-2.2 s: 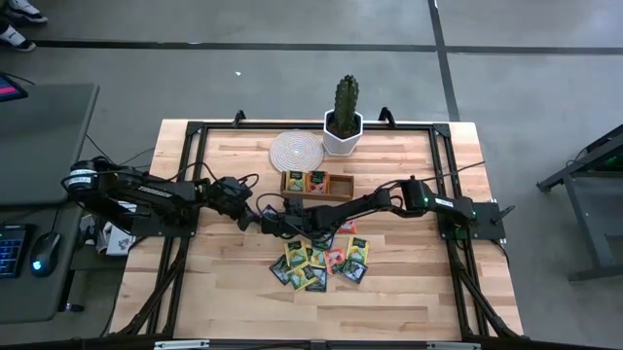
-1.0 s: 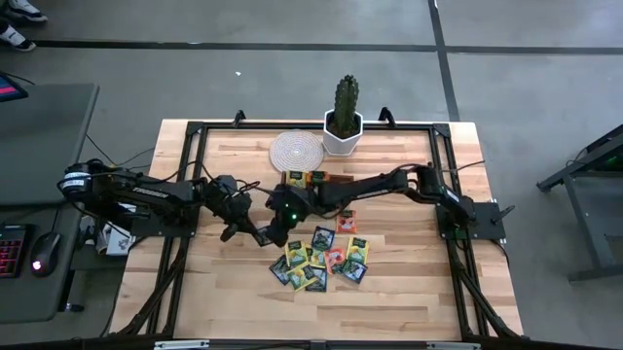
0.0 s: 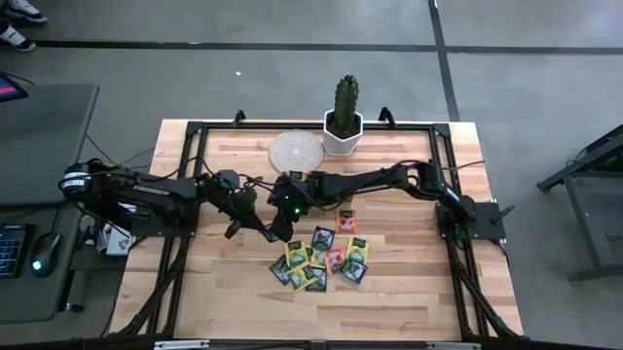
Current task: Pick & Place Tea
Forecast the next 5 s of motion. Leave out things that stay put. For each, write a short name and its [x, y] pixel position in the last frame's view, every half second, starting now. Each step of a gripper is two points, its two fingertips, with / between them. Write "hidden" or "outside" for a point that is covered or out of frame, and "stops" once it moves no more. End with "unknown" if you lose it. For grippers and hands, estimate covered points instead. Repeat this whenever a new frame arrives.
dark green tea bag: [272, 232] [272, 231] [270, 222] [270, 203] [275, 179] [280, 160] [281, 157] [281, 152] [279, 150] stops
robot's left gripper: [264, 230]/[264, 230] [264, 230]/[264, 230] [267, 217]/[265, 221] [253, 176]/[251, 182] [254, 177]/[250, 184] [257, 167]/[253, 174] [272, 155]/[266, 165] [279, 151]/[274, 162] [280, 149]/[275, 159] [292, 153]/[289, 159] [291, 156]/[290, 156]
robot's right gripper: [270, 231]/[273, 223] [271, 227]/[271, 227] [272, 222]/[272, 222] [271, 189]/[271, 189] [263, 163]/[263, 163] [291, 162]/[291, 161] [291, 155]/[291, 155] [290, 151]/[290, 151] stops

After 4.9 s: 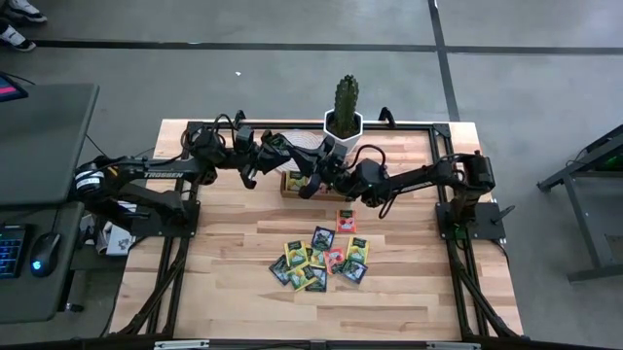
dark green tea bag: [279, 147] [279, 148] [287, 160] [297, 166] [303, 165] [309, 163] [315, 161] stops
robot's left gripper: [291, 155]/[290, 156] [291, 157]/[291, 157] [293, 172]/[293, 172] [299, 172]/[299, 172] [311, 172]/[311, 172] [314, 167]/[314, 167] stops
robot's right gripper: [289, 148]/[289, 148] [288, 151]/[289, 148] [290, 151]/[294, 141] [336, 143]/[337, 134] [325, 156]/[327, 146] [320, 170]/[321, 160] [318, 164]/[319, 157] [317, 161]/[317, 161] [317, 164]/[318, 156] [315, 161]/[316, 159] [317, 157]/[317, 157]

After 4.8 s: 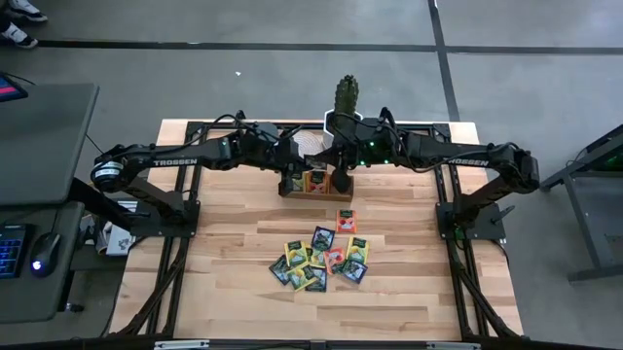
dark green tea bag: [314, 161] [323, 169] [332, 177] [336, 181] [337, 182] stops
robot's left gripper: [312, 167]/[312, 167] [308, 157]/[308, 169] [293, 166]/[292, 179] [286, 177]/[285, 189] [287, 176]/[286, 188] [288, 174]/[286, 186] [288, 178]/[286, 190] [290, 192]/[288, 205] [293, 199]/[291, 212] [293, 201]/[291, 213] [294, 204]/[292, 216]
robot's right gripper: [315, 157]/[315, 157] [326, 162]/[326, 161] [331, 173]/[331, 173] [336, 174]/[336, 174] [338, 175]/[338, 175] [338, 177]/[339, 176] [338, 177]/[340, 173] [344, 203]/[344, 203] [346, 222]/[346, 222] [352, 227]/[352, 227] [352, 230]/[352, 230]

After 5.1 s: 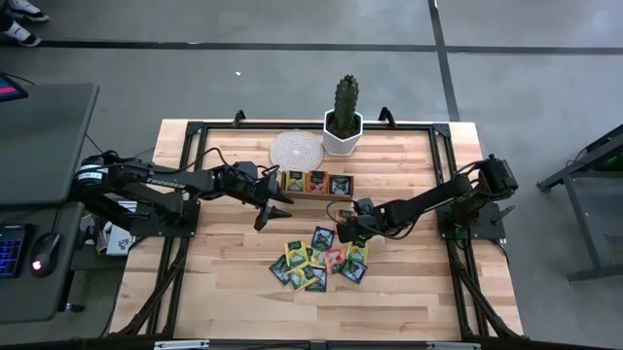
red tea bag: [345, 222] [336, 230] [332, 231] [331, 230] [330, 228] [329, 227] [329, 227] [330, 225] [331, 223] [329, 198] [320, 183]
robot's left gripper: [294, 204]/[292, 216] [294, 212]/[294, 221] [303, 218]/[307, 222] [317, 224]/[323, 228] [313, 216]/[321, 220] [317, 224]/[325, 227] [322, 226]/[327, 228] [325, 226]/[325, 226] [326, 224]/[326, 224] [325, 194]/[325, 194] [314, 177]/[314, 177]
robot's right gripper: [352, 230]/[352, 230] [346, 241]/[346, 241] [342, 239]/[342, 239] [342, 237]/[342, 237] [339, 237]/[339, 237] [336, 236]/[336, 236] [335, 236]/[335, 236] [334, 237]/[334, 237] [341, 224]/[341, 223] [355, 205]/[355, 205] [355, 205]/[355, 205]

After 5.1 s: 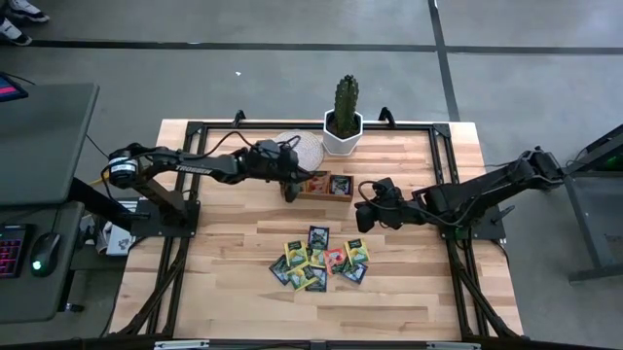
robot's left gripper: [314, 176]/[314, 176] [316, 179]/[316, 179] [314, 177]/[314, 177] [312, 177]/[313, 180] [313, 174]/[315, 180] [312, 196]/[312, 204] [311, 230]/[310, 238] [312, 245]/[310, 253] [314, 247]/[312, 255] [315, 252]/[314, 259] [315, 254]/[315, 261]
robot's right gripper: [355, 205]/[355, 205] [355, 203]/[355, 203] [354, 203]/[354, 203] [354, 203]/[354, 203] [354, 205]/[354, 205] [353, 212]/[353, 212] [335, 244]/[335, 244] [334, 256]/[334, 256] [338, 263]/[338, 263] [338, 266]/[338, 266] [337, 272]/[337, 272]

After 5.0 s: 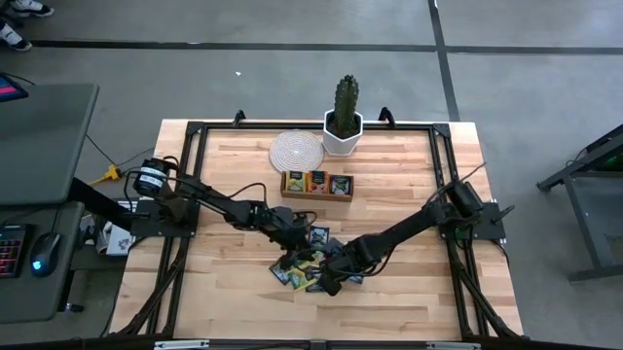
dark green tea bag: [315, 280] [314, 281] [310, 283] [305, 286] stops
robot's left gripper: [315, 254]/[315, 261] [315, 254]/[315, 261] [316, 253]/[315, 260] [318, 253]/[318, 260] [314, 251]/[315, 257] [319, 261]/[320, 267] [320, 262]/[322, 268] [323, 263]/[324, 269] [324, 262]/[325, 267] [323, 262]/[324, 267] [323, 262]/[323, 263]

